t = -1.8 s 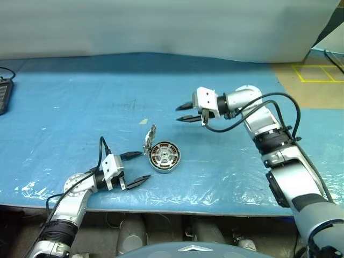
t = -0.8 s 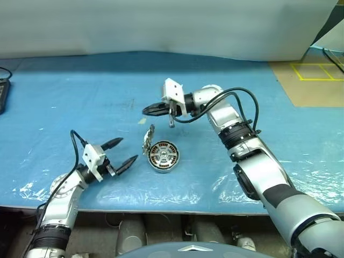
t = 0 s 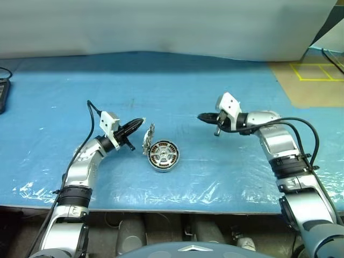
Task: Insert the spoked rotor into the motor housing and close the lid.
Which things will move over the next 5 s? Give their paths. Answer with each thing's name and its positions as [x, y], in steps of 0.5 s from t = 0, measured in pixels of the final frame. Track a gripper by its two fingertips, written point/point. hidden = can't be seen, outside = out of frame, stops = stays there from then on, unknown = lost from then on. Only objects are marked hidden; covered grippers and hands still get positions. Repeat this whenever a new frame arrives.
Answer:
round silver lid: [149, 140] [152, 139] [161, 147] [167, 152] [166, 152] [166, 153] stops
left gripper: [142, 119]/[144, 120] [150, 127]/[151, 129] [160, 142]/[160, 144] [165, 154]/[166, 156] [152, 135]/[153, 137] [144, 152]/[145, 154] [141, 160]/[142, 161] stops
right gripper: [198, 116]/[197, 117] [191, 144]/[191, 146] [205, 127]/[205, 129] [207, 116]/[206, 118] [184, 120]/[183, 122] [173, 128]/[170, 145] [164, 135]/[162, 160] [161, 140]/[160, 162] [160, 142]/[160, 162] stops

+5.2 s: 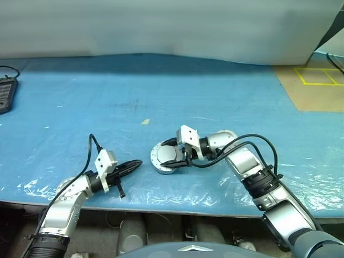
left gripper: [142, 160]/[142, 162] [141, 161]/[142, 162] [141, 161]/[141, 163] [141, 161]/[141, 163] [142, 161]/[142, 162] [142, 160]/[142, 162] [142, 160]/[142, 162] [142, 161]/[142, 162] [142, 160]/[142, 162] [142, 159]/[142, 161] [143, 146]/[144, 148]

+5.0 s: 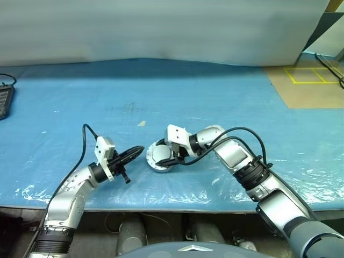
round metal motor housing: [162, 156] [163, 156] [163, 156] [165, 156] [168, 157] stops
round silver lid: [162, 154] [163, 154] [163, 153] [165, 153] [168, 154] stops
left gripper: [143, 146]/[144, 148] [148, 151]/[149, 152] [152, 154]/[152, 155] [154, 156]/[154, 157] [152, 158]/[152, 160] [150, 159]/[151, 161] [150, 158]/[150, 160] [148, 155]/[149, 157] stops
right gripper: [156, 144]/[155, 163] [157, 144]/[156, 163] [158, 143]/[157, 162] [161, 139]/[159, 161] [169, 135]/[165, 155] [176, 132]/[169, 149] [169, 125]/[163, 147] [166, 134]/[163, 159] [167, 142]/[164, 167] [166, 142]/[164, 163] [166, 142]/[164, 162]

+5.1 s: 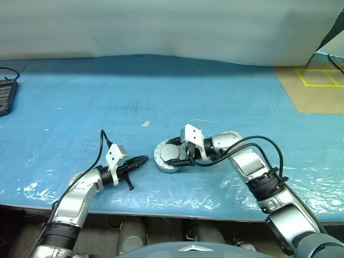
round metal motor housing: [169, 157] [168, 157] [167, 157] [167, 156] [167, 155] [168, 155] [169, 154] [169, 154] [168, 153] [167, 153] [166, 150]
left gripper: [148, 156]/[148, 158] [147, 156]/[148, 158] [147, 156]/[148, 158] [150, 155]/[150, 157] [154, 153]/[155, 155] [157, 152]/[158, 155] [160, 153]/[160, 155] [160, 153]/[160, 155] [159, 154]/[159, 155] [156, 153]/[157, 155] [154, 152]/[155, 154]
right gripper: [166, 142]/[164, 162] [164, 143]/[162, 163] [162, 144]/[161, 163] [162, 143]/[160, 163] [162, 143]/[160, 162] [165, 140]/[163, 162] [170, 131]/[165, 153] [173, 134]/[171, 148] [175, 145]/[179, 148] [174, 152]/[178, 155] [175, 149]/[178, 153]

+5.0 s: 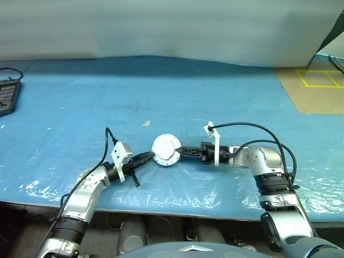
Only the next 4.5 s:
round metal motor housing: [166, 150] [166, 129] [167, 106] [162, 107] [154, 120] [154, 124] [121, 101] [117, 105] stops
round silver lid: [166, 149] [166, 128] [167, 105] [162, 105] [154, 119] [154, 124] [121, 99] [117, 102] stops
left gripper: [154, 152]/[155, 154] [145, 131]/[146, 133] [139, 110]/[138, 113] [148, 107]/[149, 114] [157, 109]/[156, 118] [156, 114]/[155, 122] [121, 91]/[121, 102] [113, 91]/[115, 107] [109, 91]/[123, 101] [136, 107]/[150, 121]
right gripper: [175, 149]/[178, 153] [176, 128]/[179, 132] [178, 105]/[180, 111] [175, 105]/[177, 112] [166, 117]/[170, 124] [169, 108]/[172, 115] [182, 98]/[186, 104] [184, 101]/[188, 107] [194, 103]/[189, 107] [213, 111]/[201, 120]

